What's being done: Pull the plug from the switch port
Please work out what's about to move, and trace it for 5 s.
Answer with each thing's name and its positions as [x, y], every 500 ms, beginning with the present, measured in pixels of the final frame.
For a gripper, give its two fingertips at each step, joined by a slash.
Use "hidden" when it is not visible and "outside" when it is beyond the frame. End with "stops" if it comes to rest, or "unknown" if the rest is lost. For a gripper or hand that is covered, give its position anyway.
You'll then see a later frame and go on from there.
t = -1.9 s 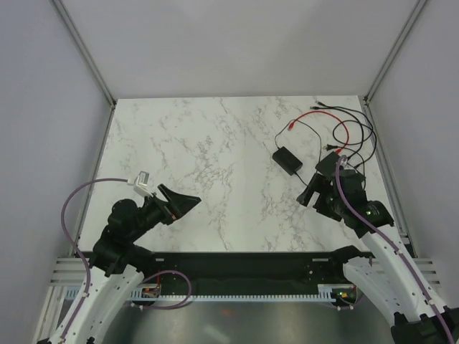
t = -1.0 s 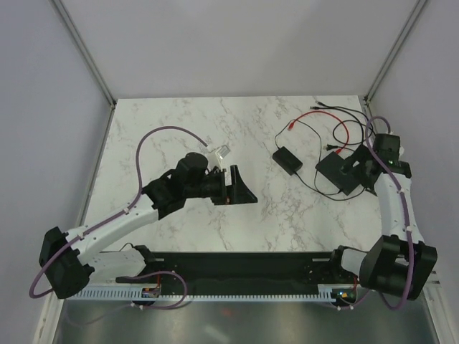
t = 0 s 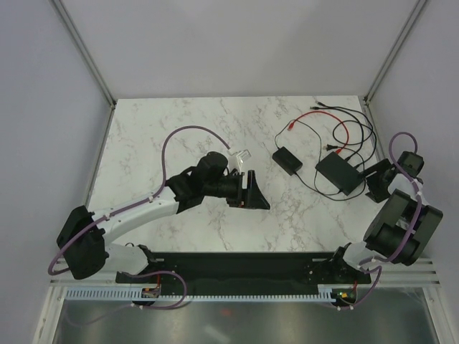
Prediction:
black network switch: [341, 173] [334, 170] [327, 167] stops
robot's left gripper: [256, 206]/[269, 206] [262, 203]/[274, 204] [263, 206]/[275, 205] [286, 189]/[296, 190] [312, 177]/[320, 180] [315, 175]/[320, 179] [316, 175]/[322, 180] [311, 181]/[317, 185] [314, 183]/[315, 184] stops
robot's right gripper: [358, 177]/[367, 193] [342, 178]/[348, 188] [329, 176]/[333, 185] [336, 171]/[344, 182] [335, 162]/[345, 173] [332, 162]/[340, 171] [327, 161]/[334, 169] [326, 161]/[334, 169] [324, 167]/[330, 174] [326, 171]/[326, 171] [328, 167]/[328, 167]

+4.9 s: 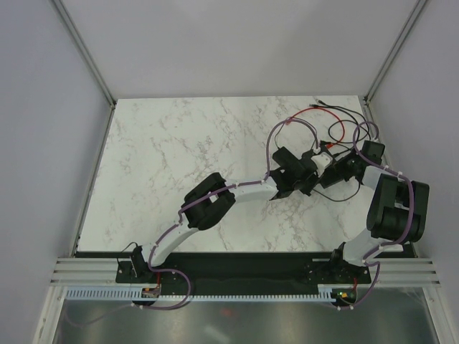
black network switch: [324, 166] [324, 166] [324, 166] [324, 166] [324, 166] [324, 166] [324, 166] [324, 166] [317, 167] [308, 168] [308, 168]
black power adapter with cords: [287, 161] [287, 161] [286, 161] [285, 161] [285, 161] [285, 161] [284, 161] [281, 161] [249, 164] [248, 131] [279, 83]
long black ethernet cable: [351, 130] [351, 130] [351, 130] [351, 130] [351, 130] [351, 130] [351, 130] [351, 130] [351, 138] [351, 144] [351, 145]
red ethernet cable: [327, 117] [327, 117] [327, 117] [327, 117] [327, 117] [327, 117] [327, 117] [327, 117] [330, 121] [333, 125] [334, 125]
short black ethernet cable: [347, 124] [347, 124] [347, 124] [347, 124] [347, 124] [347, 124] [347, 124] [347, 124] [350, 131] [352, 138] [352, 139]
robot's left gripper: [314, 185]/[314, 185] [313, 183]/[313, 183] [309, 185]/[309, 185] [302, 184]/[302, 184] [282, 164]/[282, 164] [256, 166]/[256, 166] [240, 176]/[246, 178] [227, 183]/[234, 184] [208, 181]/[214, 182] [202, 182]/[209, 183] [203, 182]/[210, 183]
robot's right gripper: [328, 168]/[328, 168] [328, 167]/[328, 167] [328, 166]/[328, 166] [328, 165]/[328, 165] [328, 165]/[328, 165] [296, 164]/[310, 169] [278, 162]/[298, 160] [274, 166]/[288, 163] [242, 170]/[256, 167] [237, 132]/[253, 133] [274, 97]/[291, 98]

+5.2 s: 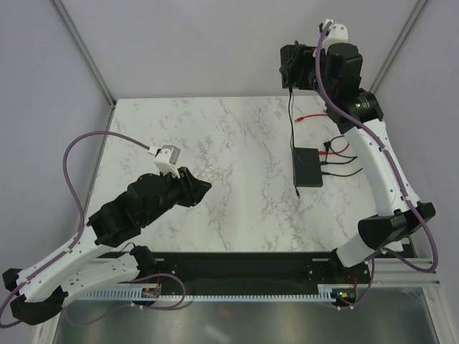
black power adapter with cords: [290, 67] [274, 36] [249, 20] [200, 79] [189, 143] [182, 164] [188, 167] stops
robot's left gripper: [203, 182]/[210, 183] [201, 182]/[207, 182] [198, 181]/[204, 182] [188, 181]/[194, 182] [181, 182]/[187, 183] [177, 183]/[183, 183] [180, 184]/[186, 184] [206, 185]/[212, 185] [273, 177]/[274, 177] [288, 177]/[288, 177] [301, 177]/[301, 177]
robot's right gripper: [282, 68]/[300, 69] [264, 37]/[279, 38] [242, 13]/[252, 14] [190, 81]/[201, 81] [183, 146]/[196, 148] [175, 164]/[189, 165] [185, 162]/[204, 159] [260, 147]/[277, 149] [328, 168]/[341, 178] [340, 169]/[349, 181] [341, 165]/[348, 177]

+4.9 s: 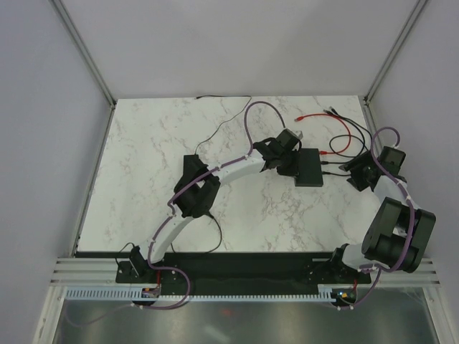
robot's left gripper: [298, 177]/[298, 177] [308, 181]/[308, 181] [295, 174]/[295, 174] [298, 182]/[298, 182] [293, 188]/[293, 188] [323, 163]/[323, 163] [319, 175]/[319, 175] stops
robot's right gripper: [341, 167]/[348, 178] [339, 162]/[345, 174] [344, 161]/[350, 173] [343, 161]/[348, 172] [340, 166]/[342, 172] [336, 166]/[338, 173] [335, 168]/[336, 173] [332, 167]/[333, 172] stops

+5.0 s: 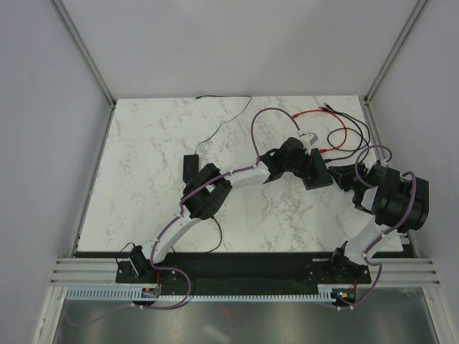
long black ethernet cable: [350, 139] [349, 138] [348, 138] [349, 138] [350, 138] [350, 138] [350, 138] [348, 136] [349, 136] [363, 129] [373, 121]
robot's left gripper: [318, 175]/[318, 175] [317, 175]/[317, 175] [315, 175]/[315, 175] [314, 176]/[314, 176] [315, 177]/[315, 177] [318, 176]/[318, 176] [318, 176]/[318, 176] [318, 176]/[318, 176] [315, 176]/[315, 176] [313, 179]/[313, 179] [303, 179]/[304, 179]
robot's right gripper: [330, 168]/[331, 172] [330, 170]/[330, 171] [329, 169]/[329, 170] [333, 170]/[333, 170] [335, 169]/[335, 170] [333, 167]/[334, 171] [333, 168]/[333, 170] [331, 167]/[331, 167] [336, 167]/[336, 167] [353, 155]/[353, 155] [369, 143]/[369, 143]

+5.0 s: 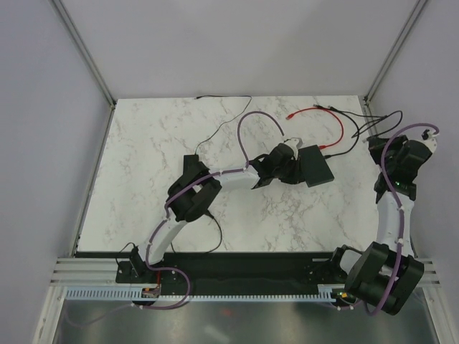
long black ethernet cable: [374, 120] [369, 96] [318, 65] [244, 139] [239, 152] [224, 168] [224, 180] [226, 193] stops
robot's left gripper: [302, 178]/[303, 179] [268, 160]/[270, 160] [215, 137]/[218, 136] [184, 130]/[189, 128] [190, 138]/[196, 137] [194, 140]/[200, 139] [198, 141]/[203, 140] [239, 147]/[244, 147] [291, 150]/[295, 151] [310, 155]/[314, 156] [311, 158]/[315, 158]
robot's right gripper: [371, 139]/[371, 139] [381, 93]/[381, 93] [345, 92]/[345, 92] [265, 131]/[265, 131] [253, 165]/[253, 165] [244, 183]/[246, 183] [255, 180]/[267, 182] [307, 145]/[318, 152] [336, 152]/[342, 162] [333, 157]/[336, 166] [331, 157]/[333, 166]

